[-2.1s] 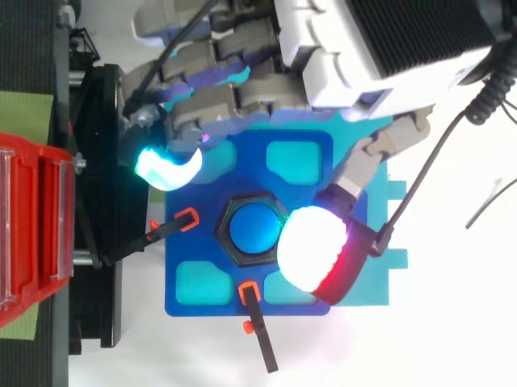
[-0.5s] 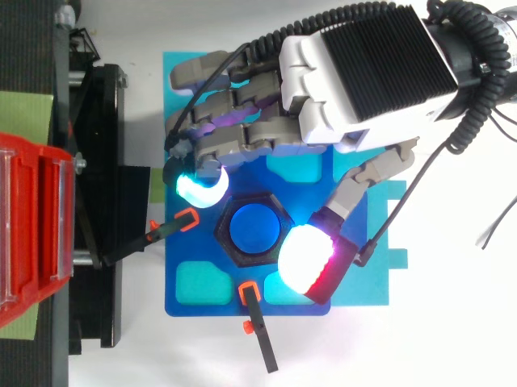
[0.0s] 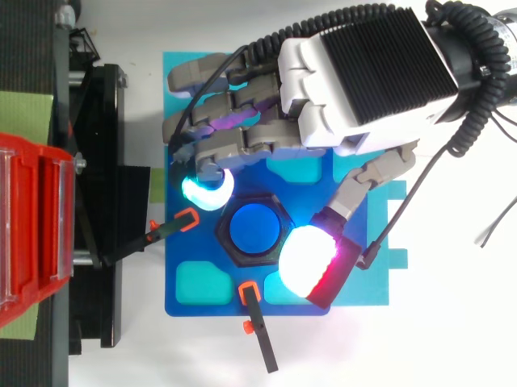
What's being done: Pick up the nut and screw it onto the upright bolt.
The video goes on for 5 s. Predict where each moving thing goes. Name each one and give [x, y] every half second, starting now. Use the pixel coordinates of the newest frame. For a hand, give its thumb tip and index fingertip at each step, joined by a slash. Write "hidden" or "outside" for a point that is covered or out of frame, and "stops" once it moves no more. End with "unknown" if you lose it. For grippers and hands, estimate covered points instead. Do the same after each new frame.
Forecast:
five-fingered robot hand: [299, 279]/[209, 197] [296, 274]/[220, 193] [299, 236]/[238, 174] [301, 222]/[223, 156] [264, 261]/[134, 182] [269, 288]/[147, 218] [280, 294]/[165, 228] [291, 304]/[183, 236] [297, 295]/[202, 224] [303, 271]/[220, 203] [309, 247]/[237, 181]

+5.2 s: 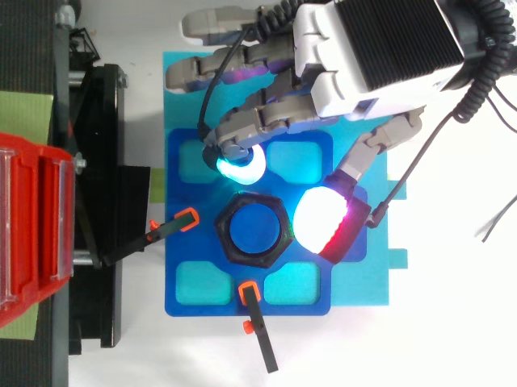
five-fingered robot hand: [312, 238]/[244, 173] [310, 257]/[219, 183] [309, 276]/[195, 194] [300, 318]/[184, 234] [294, 341]/[182, 256] [294, 334]/[193, 253] [295, 303]/[201, 220] [298, 283]/[215, 201] [302, 266]/[231, 187] [299, 264]/[237, 184] [303, 278]/[217, 194]

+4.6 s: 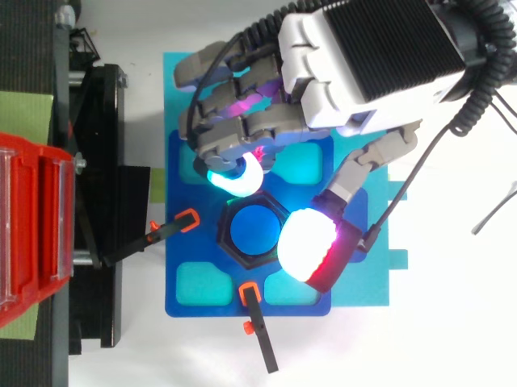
five-fingered robot hand: [297, 264]/[238, 184] [304, 284]/[209, 198] [301, 312]/[178, 222] [301, 309]/[186, 225] [300, 299]/[196, 221] [299, 295]/[199, 216] [300, 285]/[211, 205] [302, 267]/[225, 190] [307, 258]/[236, 182] [310, 265]/[240, 187] [321, 276]/[194, 190]

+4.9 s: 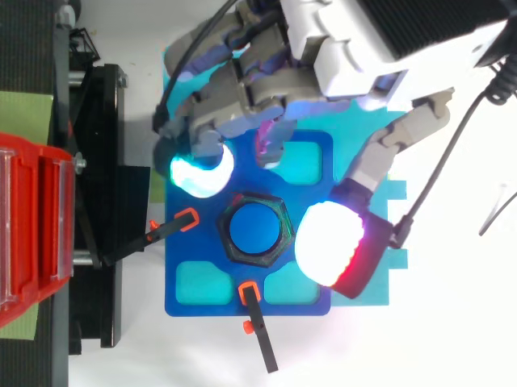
five-fingered robot hand: [318, 267]/[202, 181] [330, 301]/[174, 214] [326, 310]/[180, 247] [311, 300]/[176, 240] [306, 295]/[182, 237] [305, 293]/[192, 235] [305, 286]/[202, 225] [308, 263]/[223, 199] [317, 235]/[253, 176] [325, 215]/[260, 156] [317, 244]/[202, 165]

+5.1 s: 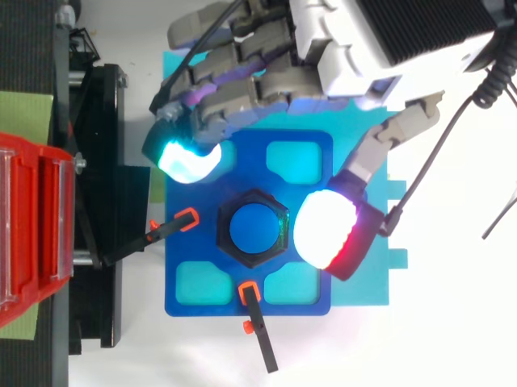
five-fingered robot hand: [314, 252]/[190, 168] [306, 293]/[189, 213] [306, 304]/[192, 226] [307, 299]/[201, 222] [309, 278]/[212, 203] [313, 256]/[232, 185] [319, 235]/[253, 166] [325, 224]/[257, 156] [319, 242]/[200, 162] [308, 291]/[187, 211] [309, 292]/[192, 214]

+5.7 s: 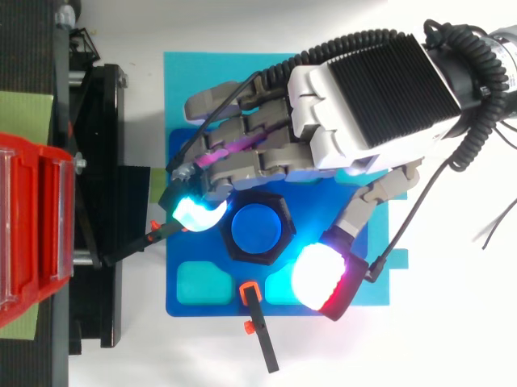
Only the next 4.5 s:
five-fingered robot hand: [311, 294]/[200, 219] [312, 285]/[211, 203] [314, 273]/[221, 193] [315, 268]/[223, 190] [316, 262]/[226, 188] [313, 273]/[205, 193] [307, 293]/[194, 210] [306, 298]/[199, 217] [308, 292]/[204, 212] [309, 287]/[209, 207]

